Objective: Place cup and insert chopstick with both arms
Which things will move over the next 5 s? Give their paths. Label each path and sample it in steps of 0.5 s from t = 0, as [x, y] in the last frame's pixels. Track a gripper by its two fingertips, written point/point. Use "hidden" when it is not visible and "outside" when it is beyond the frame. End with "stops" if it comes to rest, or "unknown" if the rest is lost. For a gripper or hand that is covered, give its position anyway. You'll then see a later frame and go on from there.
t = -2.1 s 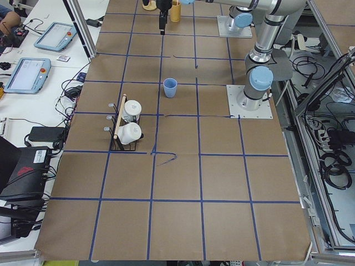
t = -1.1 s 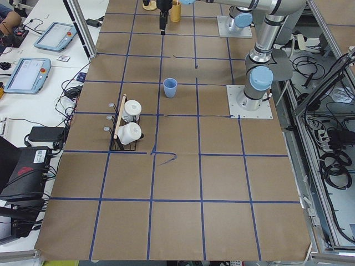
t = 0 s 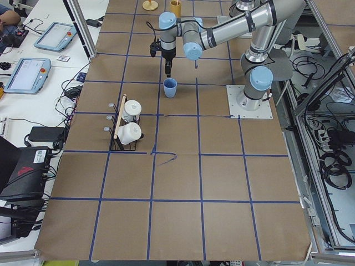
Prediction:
light blue cup: [170, 88] [170, 88] [168, 83] [160, 68] [152, 53] [149, 50] stops
robot's left gripper: [170, 81]/[171, 71] [172, 86]/[172, 81] [167, 80]/[167, 80] [160, 62]/[160, 62] [152, 47]/[152, 46] [150, 47]/[151, 46] [147, 40]/[151, 32] [164, 34]/[168, 25] [169, 37]/[172, 26] [164, 38]/[167, 27] [163, 38]/[166, 27]

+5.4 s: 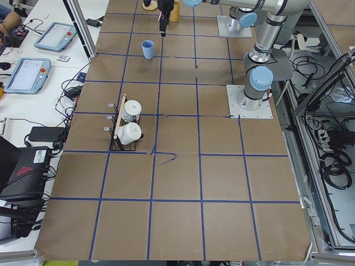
pink chopstick: [163, 8] [158, 21] [155, 32] [154, 36] [154, 40] stops
robot's right gripper: outside [166, 14]/[166, 13] [164, 23]/[164, 22] [163, 29]/[163, 28] [162, 32]/[162, 32] [162, 35]/[161, 31] [161, 30]/[160, 24] [166, 8]/[164, 2] [170, 3]/outside outside outside

